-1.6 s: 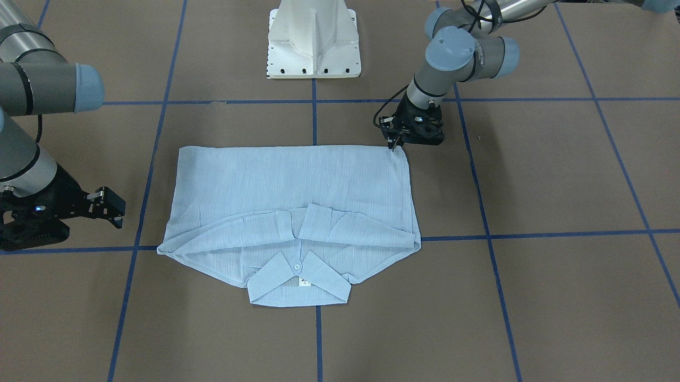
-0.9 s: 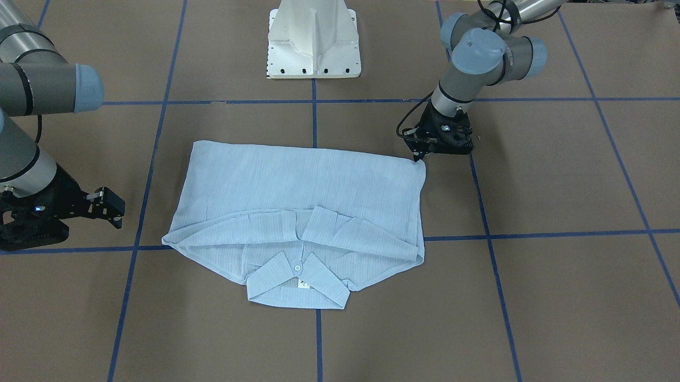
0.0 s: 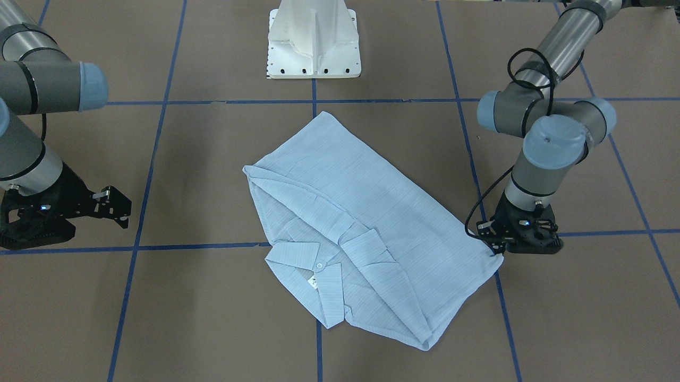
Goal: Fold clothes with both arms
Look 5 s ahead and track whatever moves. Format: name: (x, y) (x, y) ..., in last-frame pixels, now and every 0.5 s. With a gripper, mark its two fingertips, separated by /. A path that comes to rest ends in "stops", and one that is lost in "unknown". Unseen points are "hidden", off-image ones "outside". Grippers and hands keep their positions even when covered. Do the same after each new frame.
light blue shirt: (364, 233) (375, 246) (385, 258) (388, 261) (388, 261) (388, 261) (388, 261) (374, 255) (345, 241) (321, 229) (319, 230)
robot's left gripper: (497, 253)/(496, 253) (519, 306)/(519, 306) (536, 289)/(512, 283) (546, 266)/(504, 257) (540, 261)/(498, 254) (539, 261)/(497, 253) (538, 261)/(496, 253) (538, 260)/(496, 253) (536, 259)/(494, 251) (532, 255)/(490, 246) (531, 250)/(490, 240)
robot's right gripper: (125, 224)/(76, 233) (146, 216)/(99, 224) (223, 217)/(180, 217) (300, 245)/(263, 237) (314, 253)/(282, 242) (312, 253)/(283, 243) (304, 251)/(298, 249) (288, 227)/(287, 227) (251, 185)/(250, 185) (237, 190)/(230, 189) (239, 190)/(206, 189)

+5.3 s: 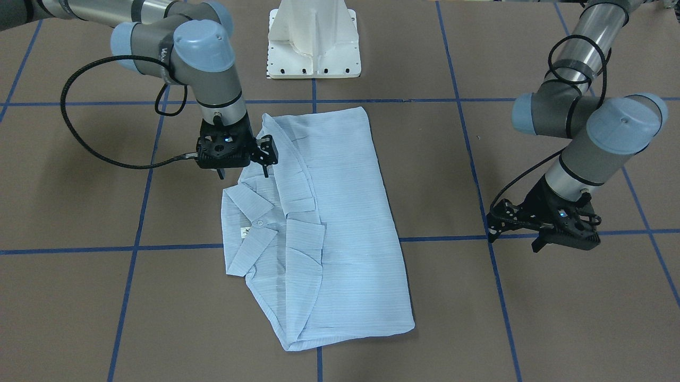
robot's right gripper: (265, 175)/(225, 177) (296, 144)/(259, 152) (287, 137)/(255, 146) (289, 130)/(259, 140) (287, 131)/(260, 141) (282, 134)/(258, 144) (267, 141)/(242, 150) (220, 137)/(188, 147) (231, 131)/(196, 140) (290, 155)/(256, 165) (309, 178)/(276, 187)

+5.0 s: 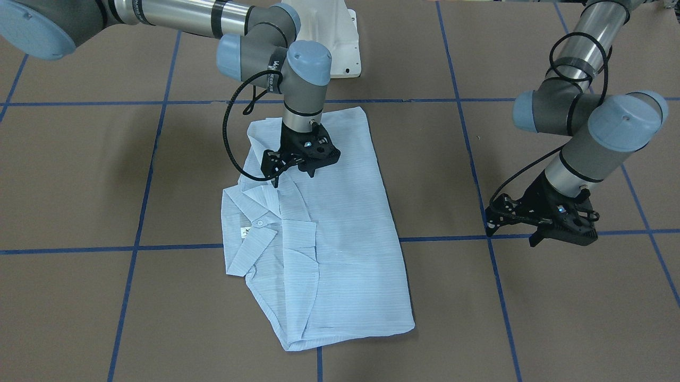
robot's right gripper: (308, 177)/(276, 186) (308, 193)/(275, 202) (303, 196)/(270, 205) (301, 198)/(268, 207) (280, 210)/(246, 219) (238, 219)/(201, 229) (277, 214)/(240, 224) (306, 202)/(272, 211) (304, 202)/(271, 211) (299, 206)/(266, 214) (277, 217)/(242, 225)

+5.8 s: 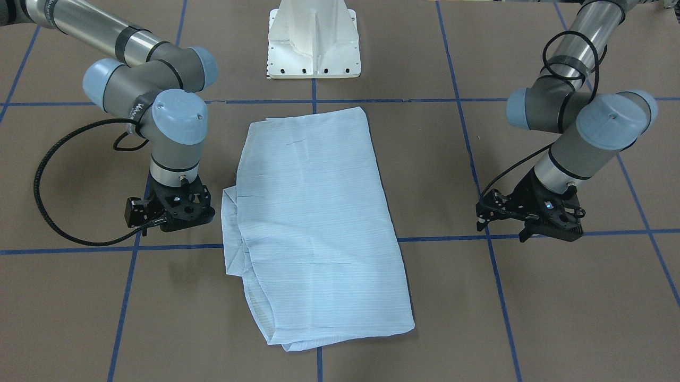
robot's left gripper: (517, 239)/(478, 228) (478, 205)/(443, 194) (417, 142)/(386, 134) (385, 120)/(355, 118) (374, 116)/(348, 115) (372, 118)/(350, 118) (368, 120)/(350, 120) (362, 121)/(354, 120) (358, 120)/(357, 120) stops
robot's right gripper: (189, 223)/(146, 233) (218, 206)/(176, 212) (222, 163)/(184, 165) (225, 152)/(189, 153) (226, 152)/(189, 153) (227, 151)/(190, 152) (228, 151)/(192, 152) (231, 149)/(195, 149) (250, 134)/(219, 129) (267, 125)/(245, 111) (281, 130)/(262, 114)

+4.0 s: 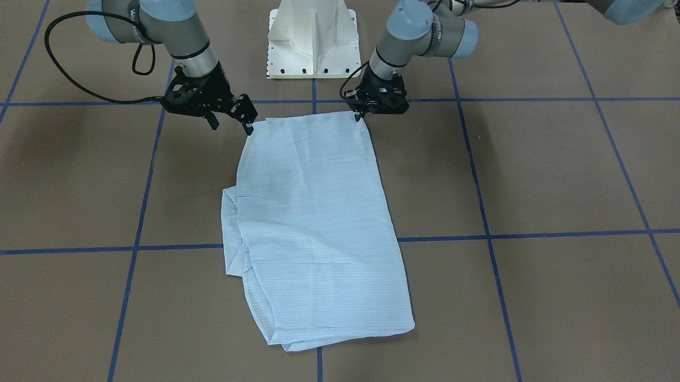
light blue shirt: (319, 229) (319, 229) (319, 229) (319, 229) (319, 229) (318, 219) (315, 197) (312, 175) (311, 161) (312, 167) (313, 180)
robot's left gripper: (358, 120)/(357, 120) (357, 119)/(357, 119) (357, 118)/(356, 118) (355, 117)/(355, 117) (355, 117)/(355, 117) (355, 117)/(355, 117) (352, 107)/(352, 107) (347, 75)/(347, 75) (352, 47)/(351, 47) (359, 69)/(359, 69) (368, 108)/(367, 108)
robot's right gripper: (249, 134)/(218, 130) (267, 125)/(244, 111) (281, 130)/(262, 114) (287, 135)/(270, 119) (288, 137)/(274, 122) (285, 132)/(284, 130) (287, 126)/(287, 126) (284, 90)/(283, 89) (279, 55)/(278, 55) (288, 79)/(287, 79) (299, 136)/(299, 136)

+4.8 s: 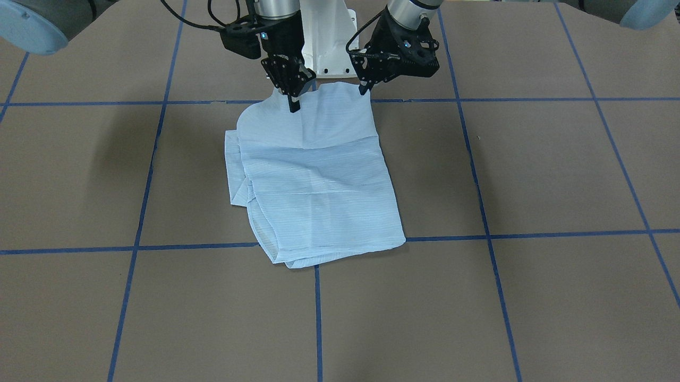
light blue shirt: (312, 177) (315, 185) (317, 193) (319, 202) (320, 205) (320, 208) (322, 211) stops
robot's left gripper: (363, 94)/(363, 94) (378, 143)/(377, 143) (384, 180)/(384, 180) (388, 208)/(388, 208) (393, 222)/(393, 222) (393, 225)/(393, 225) (395, 236)/(394, 236) (414, 236)/(387, 236) (401, 223)/(364, 222) (397, 243)/(360, 245) (424, 266)/(385, 270)
robot's right gripper: (295, 113)/(294, 113) (308, 184)/(308, 184) (315, 220)/(314, 219) (314, 227)/(313, 227) (310, 229)/(309, 229) (318, 235)/(303, 228) (312, 241)/(305, 238) (308, 250)/(281, 243) (287, 257)/(245, 250) (284, 257)/(242, 251) (280, 259)/(237, 254)

